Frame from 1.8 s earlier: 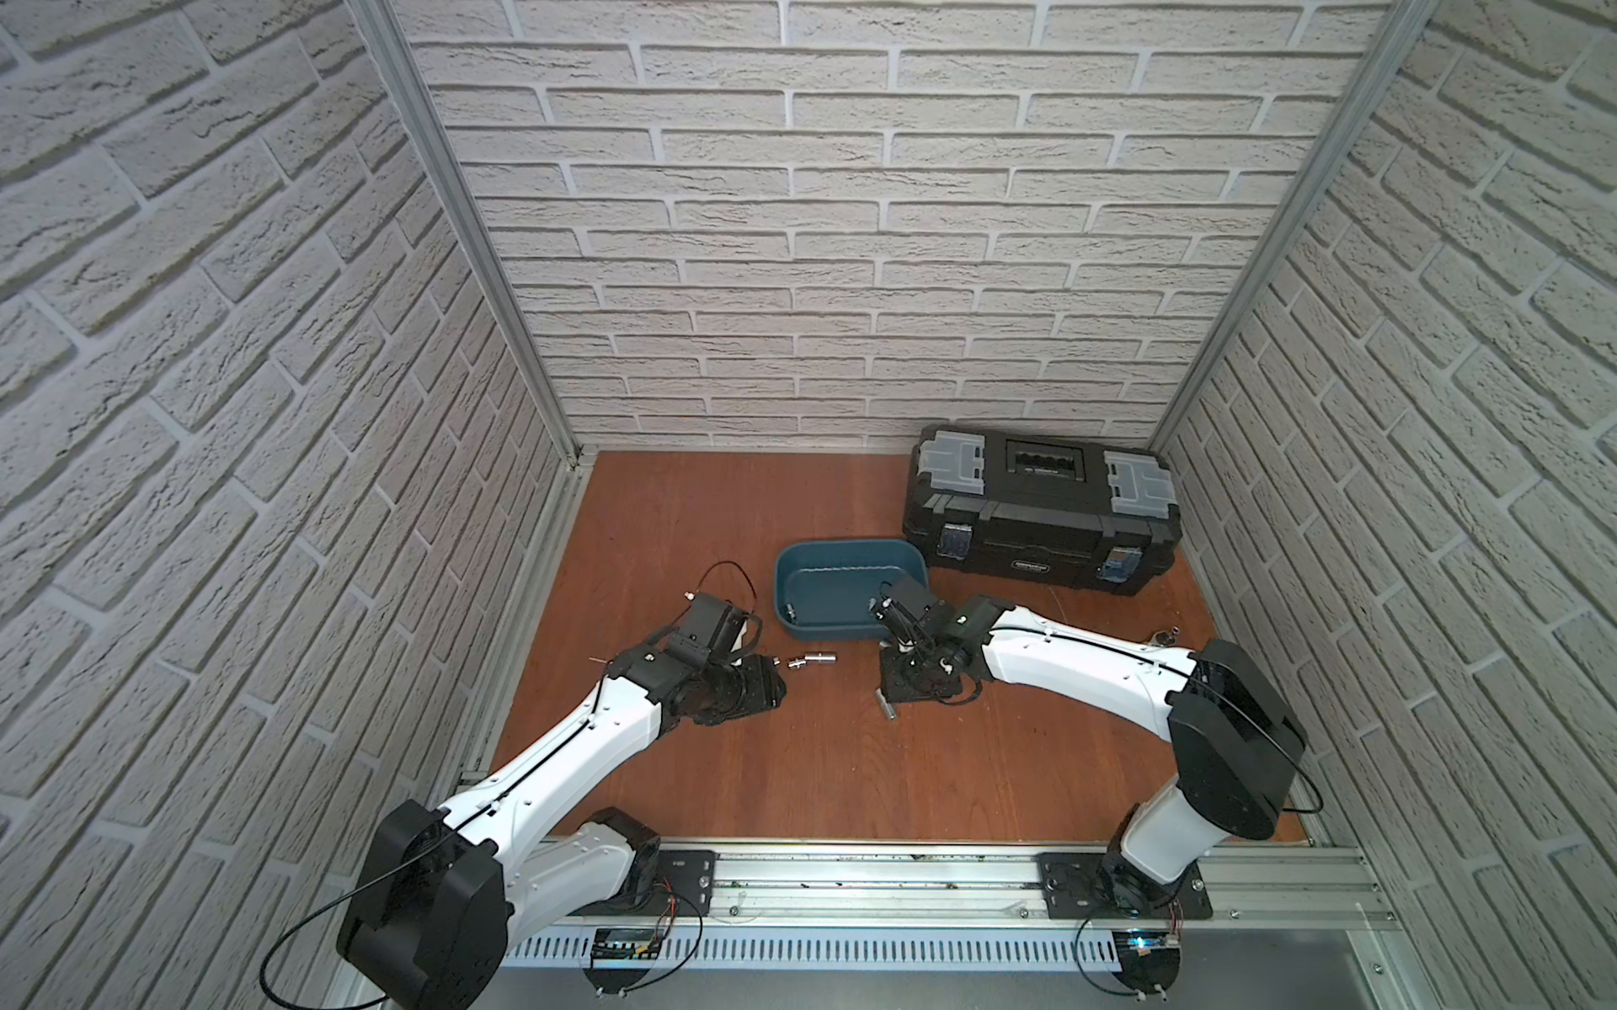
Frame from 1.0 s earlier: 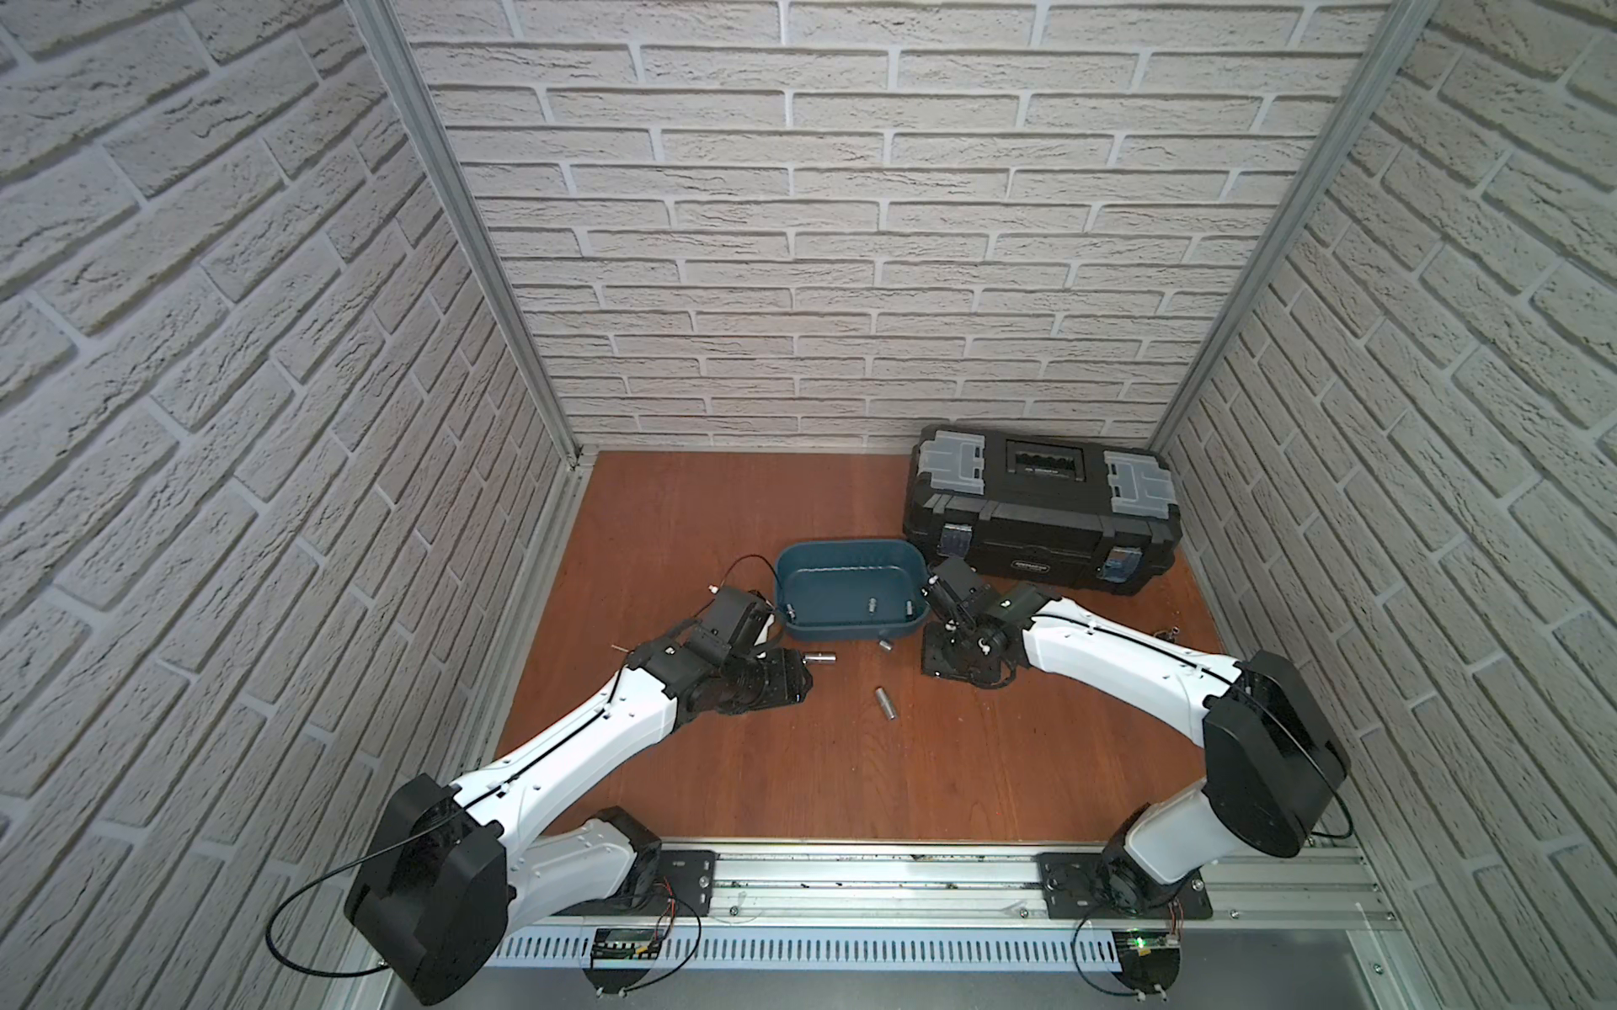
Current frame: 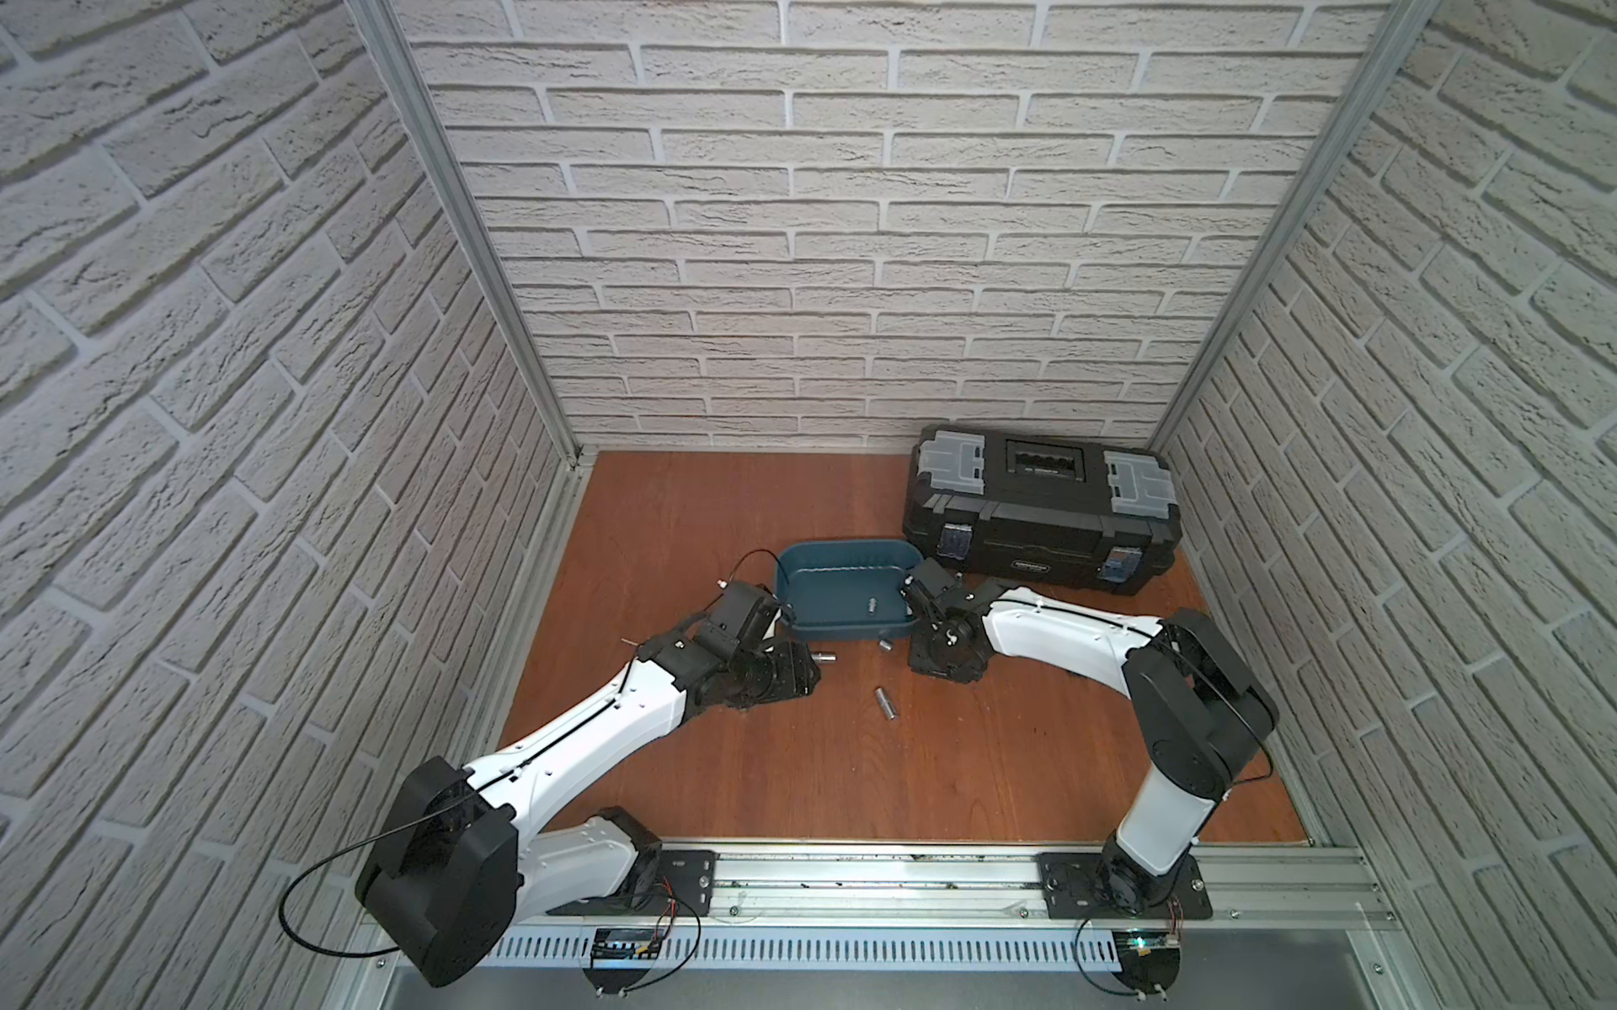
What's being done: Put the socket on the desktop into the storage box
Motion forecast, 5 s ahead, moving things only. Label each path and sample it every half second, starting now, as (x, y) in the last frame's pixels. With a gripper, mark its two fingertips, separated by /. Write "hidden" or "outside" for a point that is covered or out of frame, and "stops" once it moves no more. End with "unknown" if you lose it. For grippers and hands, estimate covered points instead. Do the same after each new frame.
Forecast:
robot's left gripper: (780, 685)/(820, 677) (781, 684)/(821, 676) (783, 685)/(822, 677) (785, 684)/(825, 675) (773, 655)/(814, 644) (730, 643)/(771, 624) (720, 660)/(761, 639) (723, 655)/(762, 632) (726, 658)/(764, 635) (727, 660)/(765, 636) (739, 649)/(777, 627)
robot's right gripper: (921, 664)/(945, 669) (925, 667)/(946, 673) (933, 676)/(948, 680) (936, 669)/(951, 672) (923, 633)/(938, 635) (875, 595)/(889, 596) (864, 593)/(878, 594) (865, 590)/(878, 592) (866, 595)/(879, 596) (862, 590)/(883, 593) (890, 592)/(917, 595)

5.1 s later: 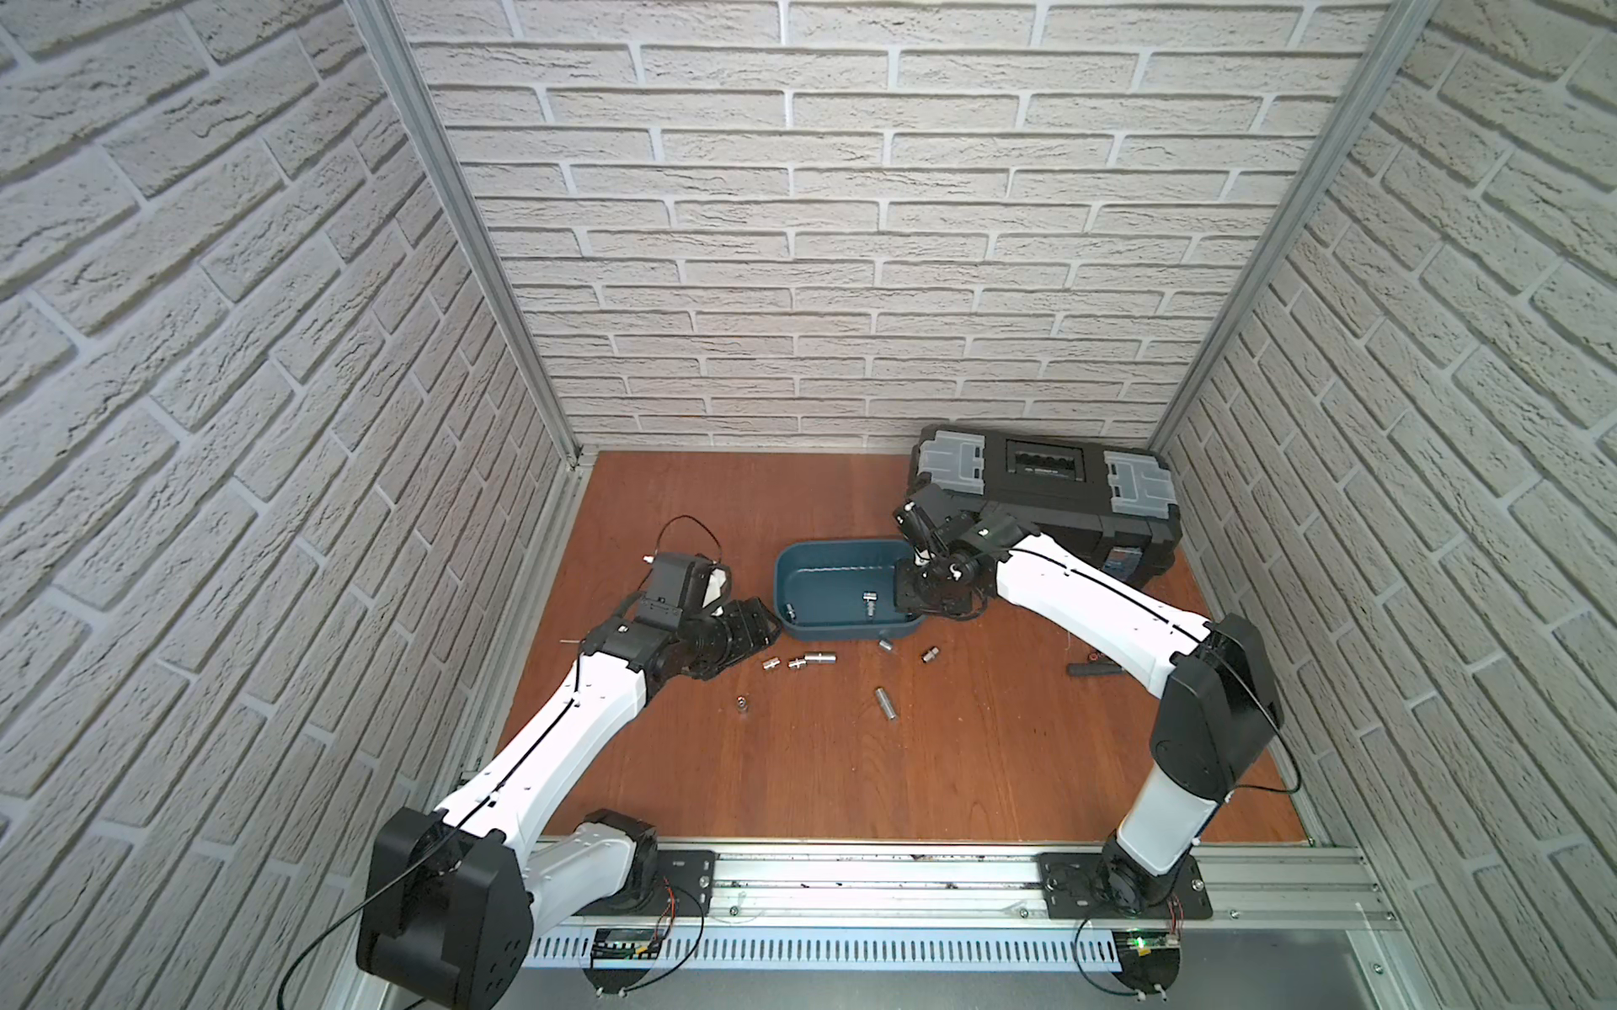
robot's left gripper: (744, 649)/(783, 627) (793, 645)/(835, 631) (812, 648)/(856, 637) (810, 649)/(854, 640) (808, 652)/(852, 643) (807, 653)/(851, 645) (807, 653)/(851, 645) (807, 653)/(851, 645) (807, 653)/(851, 645) (804, 652)/(848, 643) (776, 640)/(820, 627)
robot's right gripper: (896, 600)/(924, 603) (936, 640)/(964, 645) (934, 643)/(962, 649) (928, 652)/(953, 658) (922, 648)/(945, 654) (922, 649)/(942, 654) (926, 656)/(944, 659) (929, 657)/(941, 660) (931, 659)/(942, 661) (937, 653)/(948, 655) (931, 644)/(943, 646)

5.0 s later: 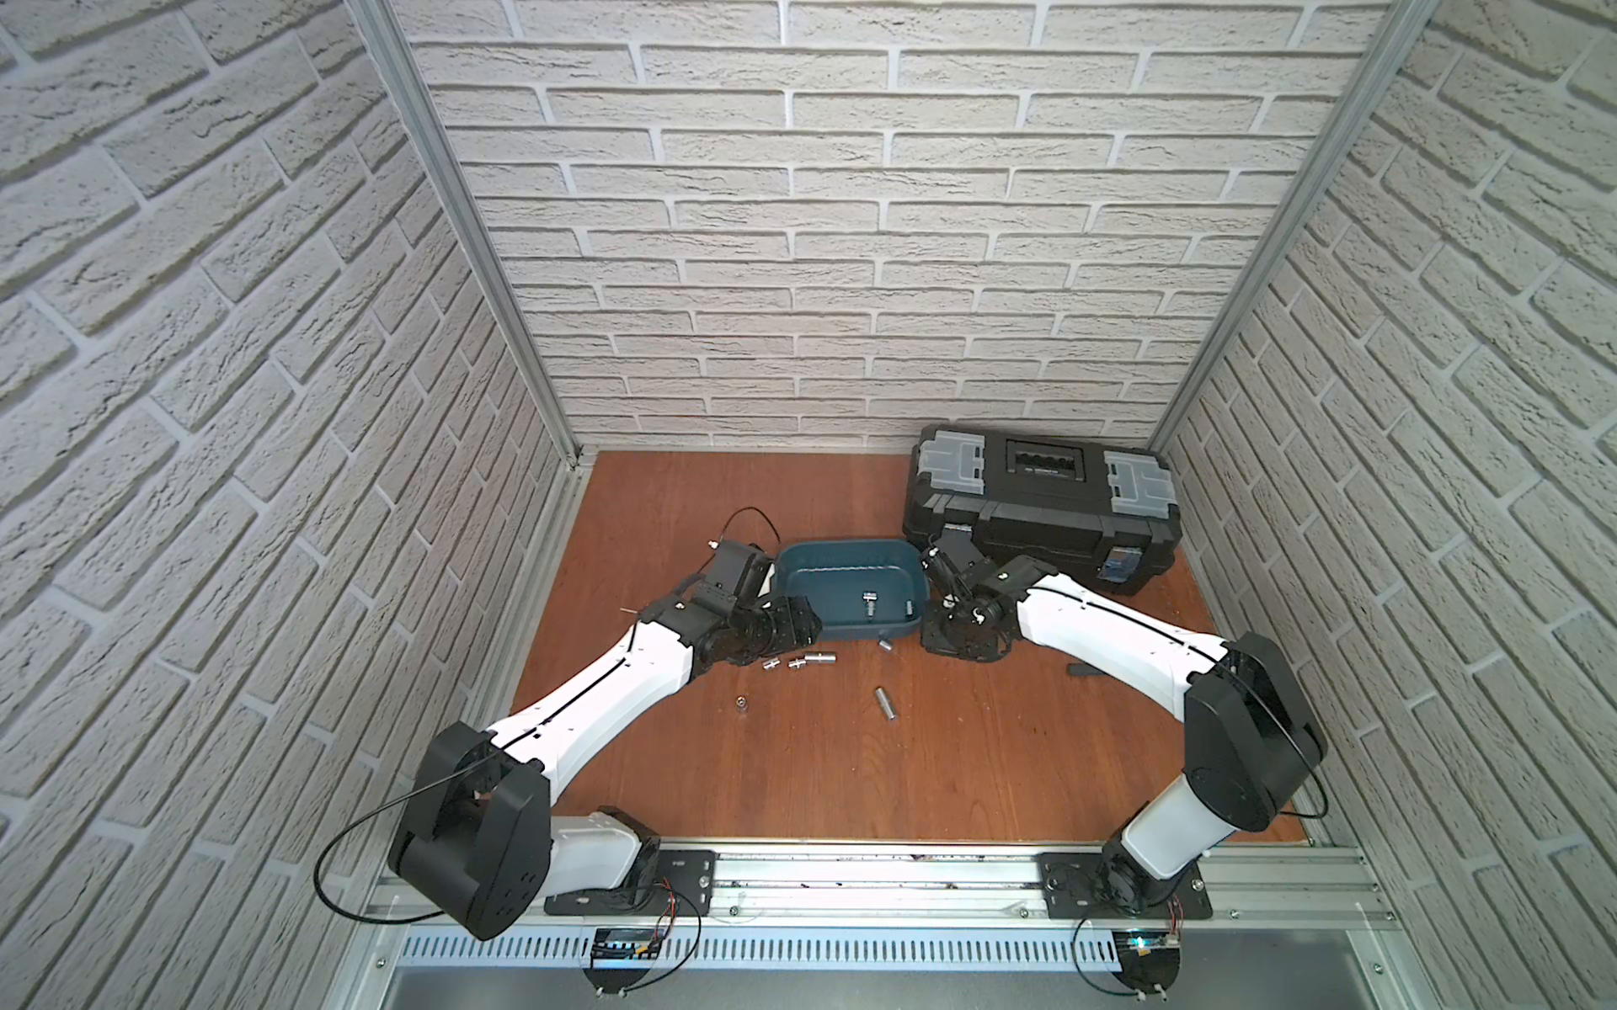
robot's left gripper: (776, 640)/(820, 627) (737, 638)/(780, 617) (719, 649)/(762, 626) (719, 666)/(761, 642) (720, 668)/(761, 643) (719, 671)/(760, 647) (716, 683)/(762, 661) (718, 683)/(768, 668) (719, 690)/(767, 679) (723, 698)/(765, 689) (730, 704)/(759, 698)
robot's right gripper: (931, 644)/(943, 646) (887, 607)/(899, 608) (857, 601)/(868, 601) (844, 608)/(855, 608) (843, 601)/(854, 602) (842, 603)/(862, 605) (850, 604)/(873, 605) (865, 630)/(888, 630) (860, 687)/(881, 684) (845, 703)/(865, 698) (843, 707)/(862, 703)

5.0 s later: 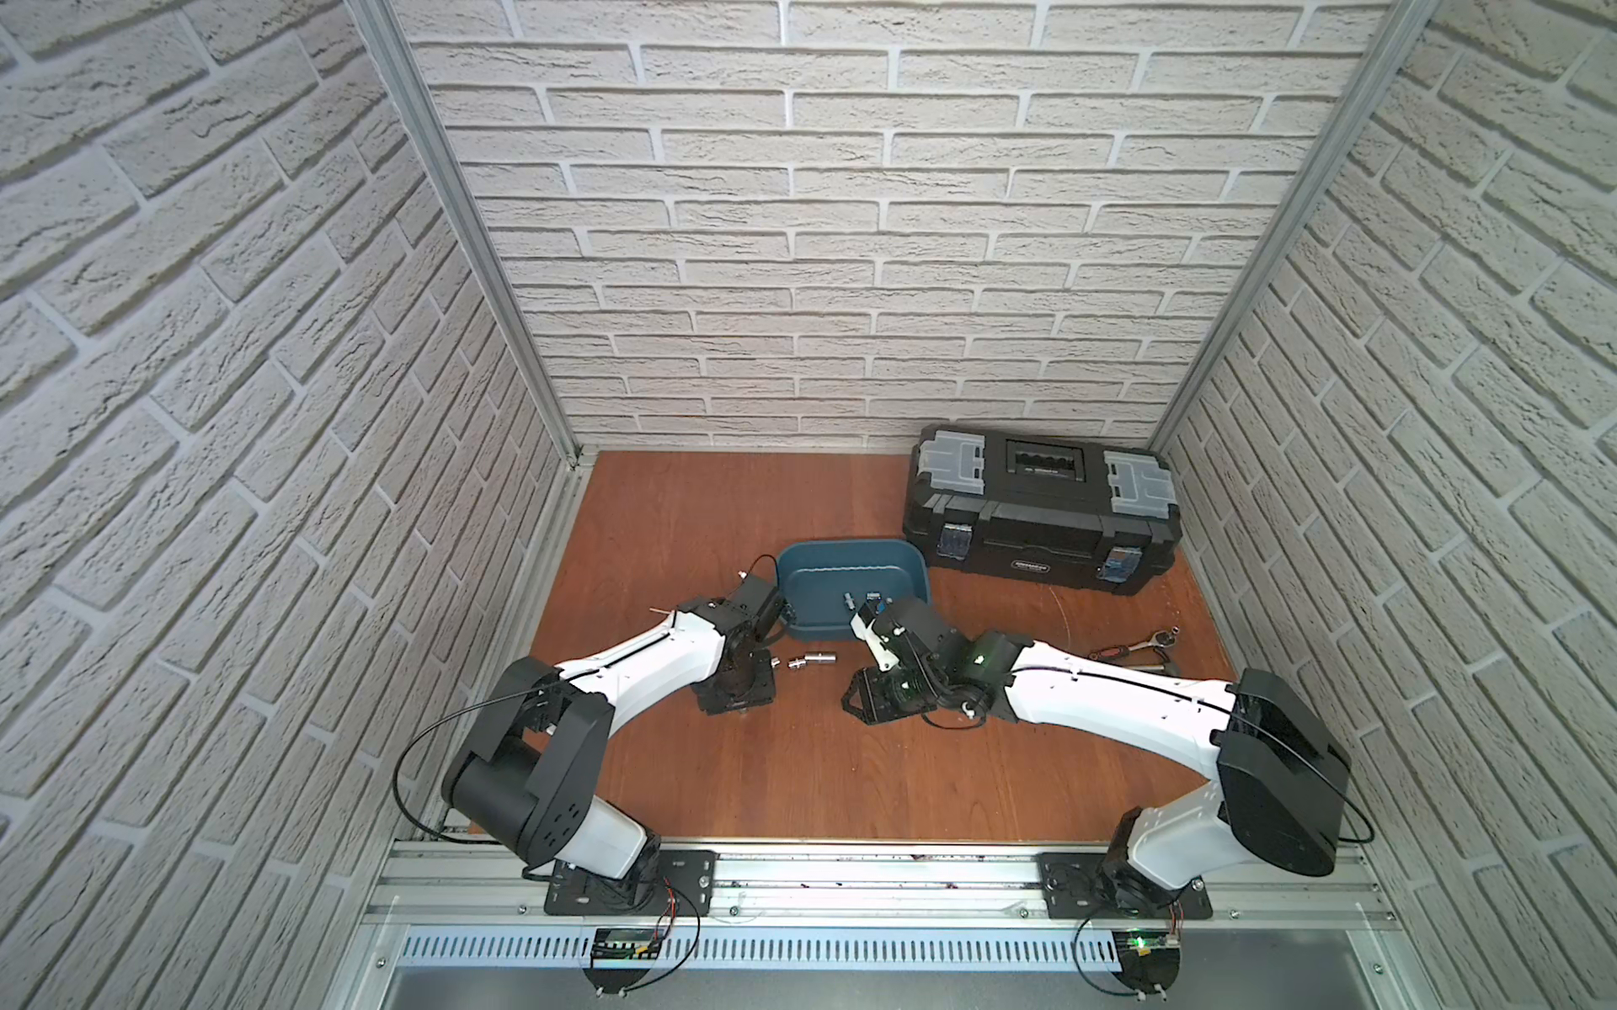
robot's left gripper: (730, 704)/(759, 699) (738, 708)/(749, 706) (738, 705)/(749, 703) (751, 672)/(762, 669) (772, 637)/(783, 634) (792, 612)/(803, 610) (805, 599)/(816, 597) (807, 589)/(817, 587) (804, 581)/(822, 578) (797, 578)/(823, 574) (787, 595)/(816, 591)
robot's right gripper: (842, 707)/(862, 703) (842, 705)/(861, 701) (838, 706)/(860, 701) (833, 699)/(856, 693) (842, 687)/(867, 682) (850, 666)/(876, 664) (853, 662)/(879, 660) (858, 666)/(884, 666) stops

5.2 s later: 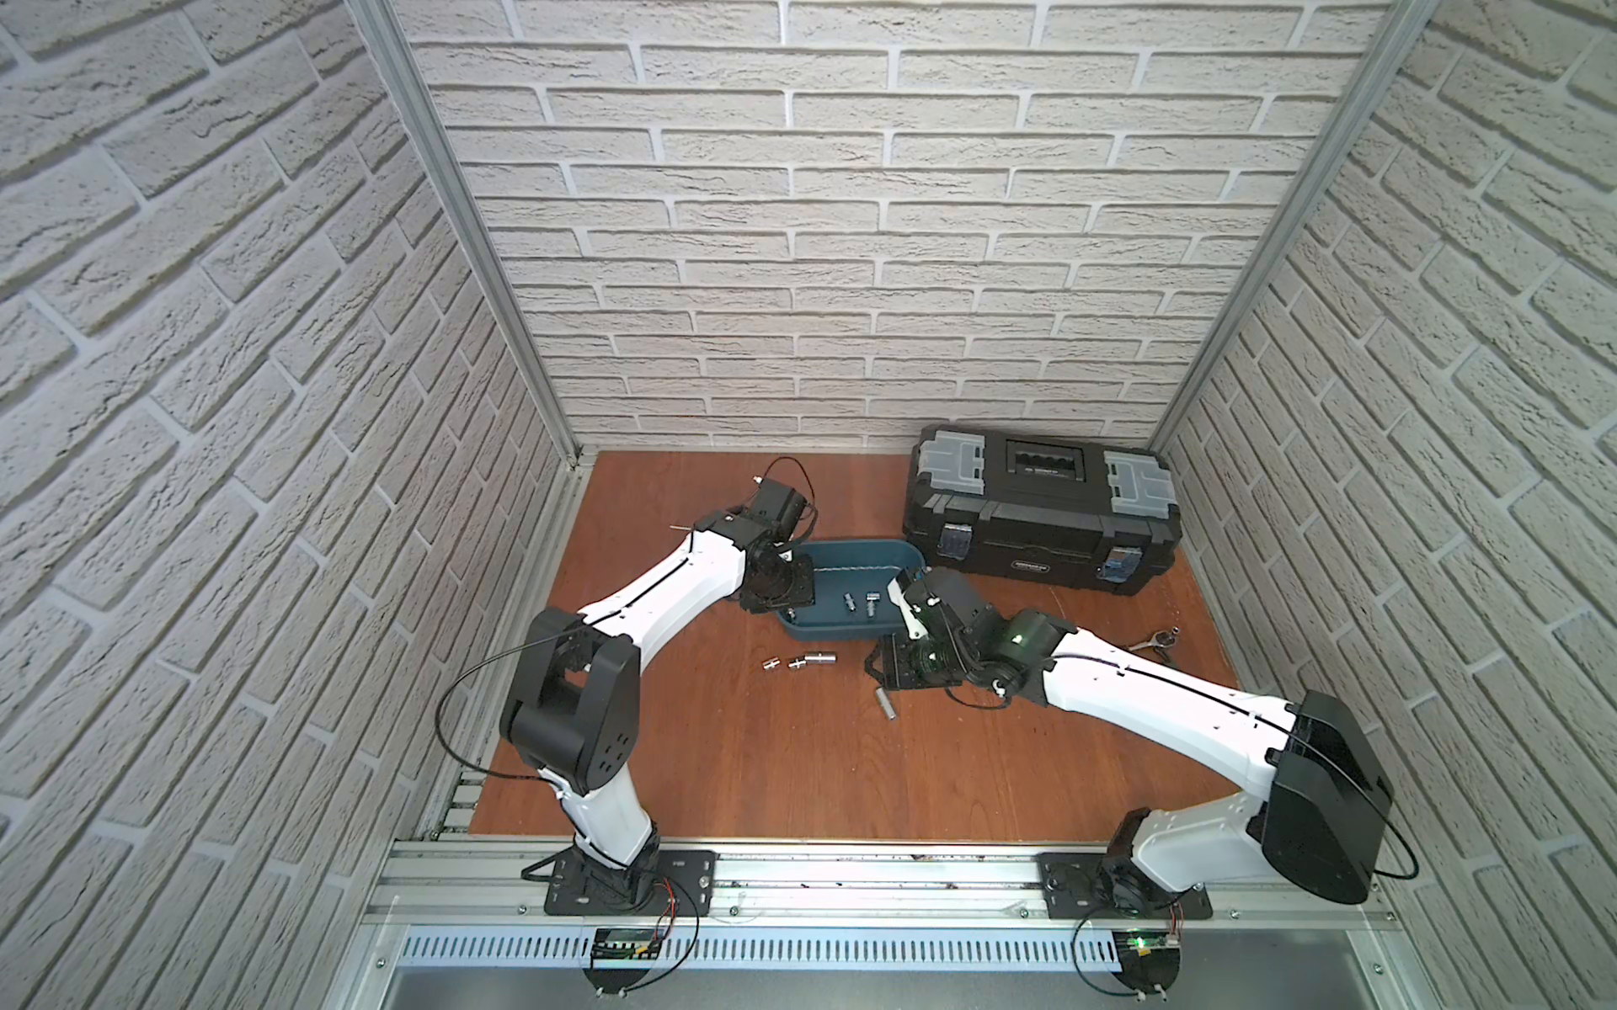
robot's left gripper: (784, 603)/(814, 598) (779, 637)/(812, 631) (783, 662)/(815, 654) (780, 687)/(812, 679) (772, 708)/(804, 699) (766, 721)/(799, 711) (766, 723)/(798, 713) (767, 722)/(800, 711) (767, 722)/(801, 711) (763, 715)/(800, 702) (750, 687)/(791, 668)
robot's right gripper: (867, 666)/(894, 665) (870, 673)/(897, 671) (879, 681)/(907, 679) (886, 699)/(912, 696) (881, 707)/(905, 703) (878, 713)/(900, 710) (877, 713)/(895, 710) (880, 713)/(892, 711) (880, 713)/(891, 711) (877, 697)/(888, 695) (857, 649)/(868, 648)

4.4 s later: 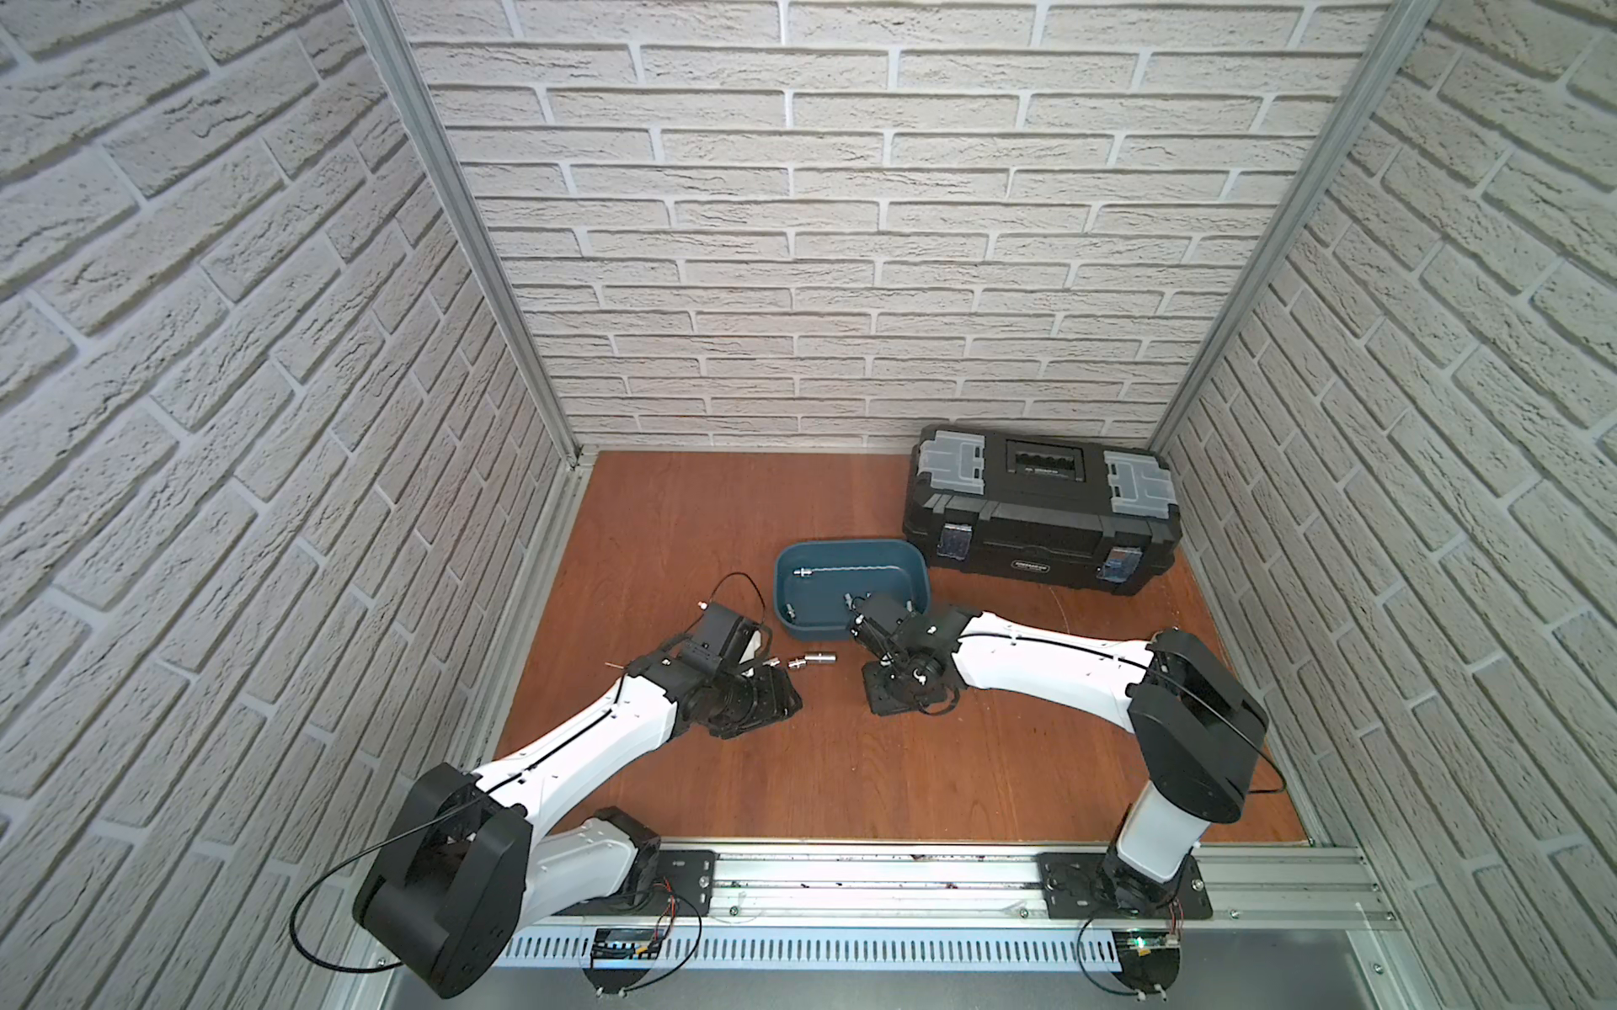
robot's left gripper: (764, 718)/(800, 705) (753, 690)/(792, 671) (747, 674)/(789, 651) (746, 671)/(790, 645) (746, 670)/(790, 645) (745, 671)/(790, 645) (745, 671)/(789, 645) (744, 679)/(788, 653) stops
robot's right gripper: (879, 702)/(891, 700) (859, 659)/(871, 657) (851, 609)/(863, 609) (858, 603)/(869, 603) (855, 598)/(866, 599) (853, 597)/(873, 599) (868, 599)/(894, 600) (884, 645)/(914, 645) (869, 649)/(899, 648) stops

